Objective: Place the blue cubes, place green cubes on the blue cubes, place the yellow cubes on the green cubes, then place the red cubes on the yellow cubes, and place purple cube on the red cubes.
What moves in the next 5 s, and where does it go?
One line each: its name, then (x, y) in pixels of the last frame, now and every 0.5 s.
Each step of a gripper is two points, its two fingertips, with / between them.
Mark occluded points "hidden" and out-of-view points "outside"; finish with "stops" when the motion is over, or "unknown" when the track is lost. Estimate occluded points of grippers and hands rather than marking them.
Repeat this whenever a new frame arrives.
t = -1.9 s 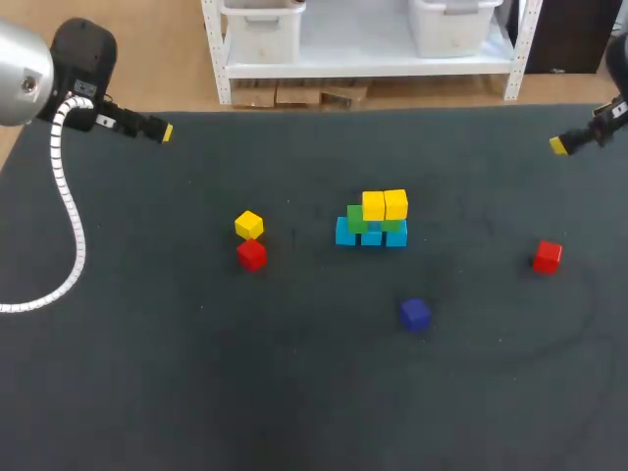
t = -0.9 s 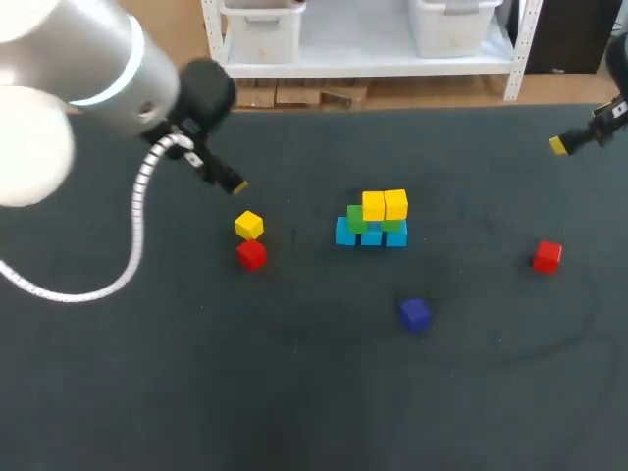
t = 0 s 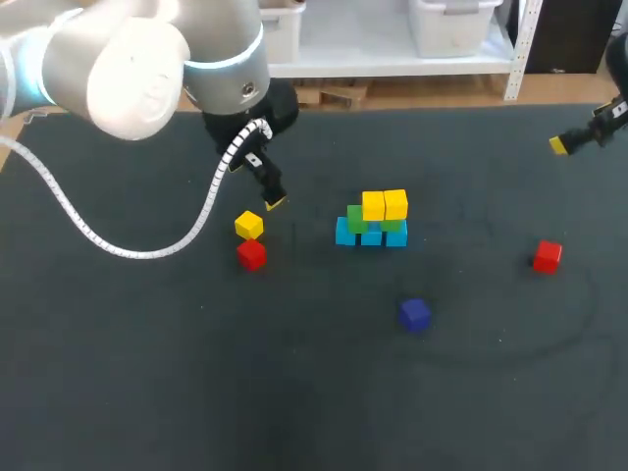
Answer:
yellow cube: (249, 226) (249, 226) (249, 226) (250, 225) (250, 224) (272, 215) (309, 200) (329, 197) (342, 198) (351, 202) (354, 204)
robot's left gripper: (236, 168)/(270, 203) (233, 193)/(266, 224) (232, 204)/(266, 235) (232, 206)/(267, 235) (239, 216)/(258, 231) (261, 197)/(270, 209) (311, 183)/(312, 199) (334, 188)/(332, 203) (346, 186)/(346, 200) (353, 190)/(354, 205) (358, 193)/(358, 208)

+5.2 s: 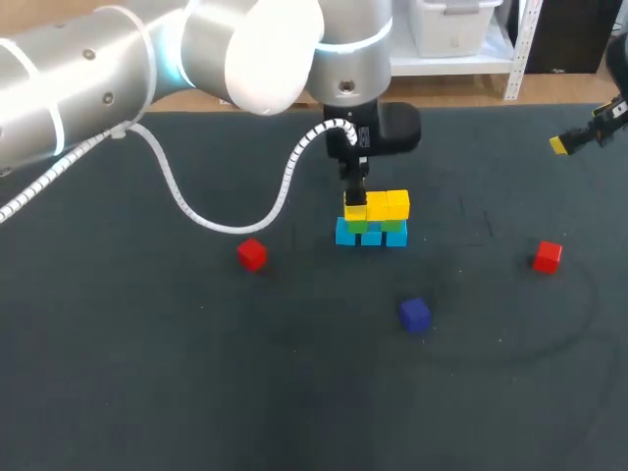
robot's left gripper: (357, 194)/(358, 208) (357, 196)/(357, 210) (357, 196)/(358, 211) (356, 187)/(358, 222) (351, 192)/(353, 216) (352, 194)/(352, 214) (353, 197)/(353, 214) (352, 195)/(352, 213) (353, 195)/(353, 211) (351, 178)/(353, 217) (308, 159)/(325, 202)

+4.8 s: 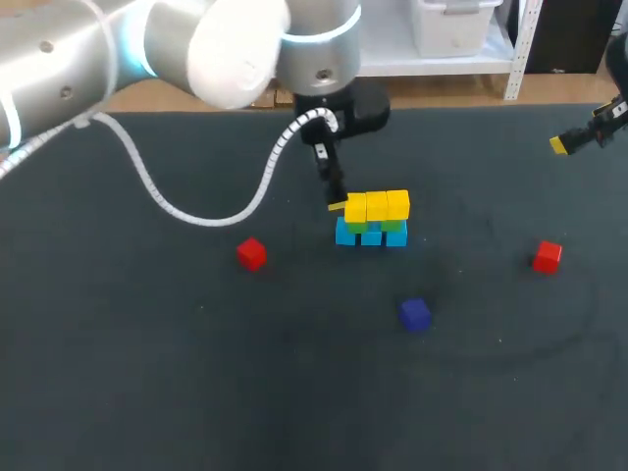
red cube: (251, 254) (251, 254) (251, 254) (251, 254) (251, 255) (257, 242) (284, 216) (321, 186) (352, 175) (368, 188) (371, 191)
robot's left gripper: (324, 160)/(336, 204) (284, 167)/(308, 209) (253, 202)/(283, 240) (236, 228)/(267, 264) (234, 242)/(261, 272) (242, 241)/(253, 253) (263, 176)/(269, 190) (310, 146)/(314, 160) (351, 164)/(353, 179) (365, 175)/(367, 190) (369, 181)/(371, 195)

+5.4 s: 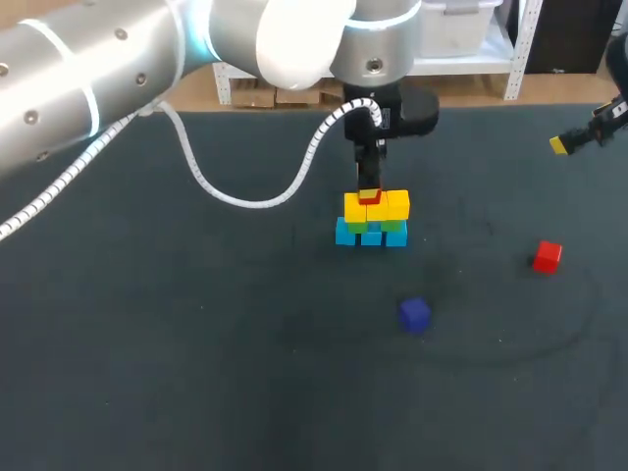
robot's left gripper: (366, 178)/(368, 193) (364, 180)/(366, 194) (362, 177)/(366, 202) (358, 158)/(366, 201) (317, 119)/(336, 162) (251, 96)/(287, 138) (159, 105)/(209, 138) (123, 115)/(171, 145) (120, 101)/(166, 131) stops
robot's right gripper: (558, 147)/(599, 119) (558, 147)/(599, 119) (558, 147)/(599, 119) (558, 147)/(599, 119) (558, 147)/(599, 119) (558, 147)/(599, 119) (558, 147)/(599, 119) (558, 147)/(599, 119) (558, 147)/(599, 119) (558, 147)/(599, 119) (541, 183)/(575, 150)

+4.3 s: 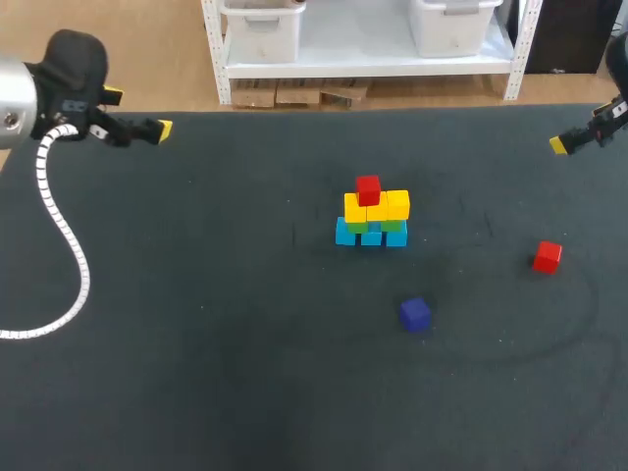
red cube: (548, 257) (548, 257) (548, 257) (548, 257) (548, 257) (548, 258) (534, 226) (499, 192) (457, 188) (415, 183) (396, 184)
robot's right gripper: (558, 147)/(599, 119) (553, 162)/(592, 133) (541, 215)/(561, 176) (542, 258)/(550, 221) (553, 274)/(554, 238) (550, 263)/(550, 249) (542, 228)/(539, 214) (500, 192)/(494, 177) (443, 187)/(438, 172) (411, 183)/(407, 169) (397, 185)/(394, 172)

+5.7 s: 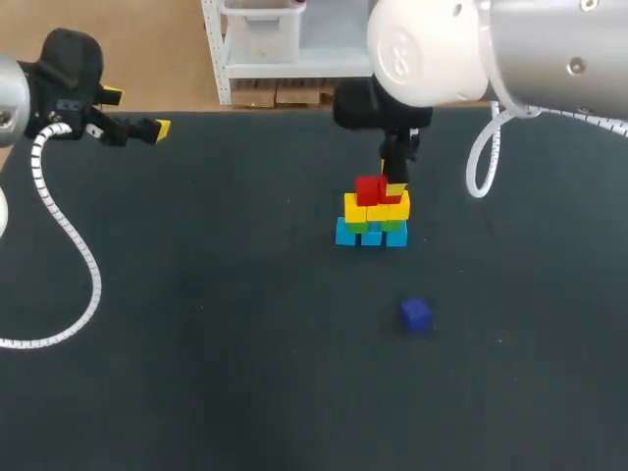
robot's right gripper: (394, 193)/(391, 179) (393, 192)/(390, 179) (394, 194)/(391, 180) (395, 197)/(389, 176) (409, 191)/(403, 151) (455, 210)/(448, 169) (468, 271)/(454, 224) (451, 306)/(433, 253) (435, 328)/(417, 273) (427, 337)/(411, 288) (422, 321)/(416, 303)

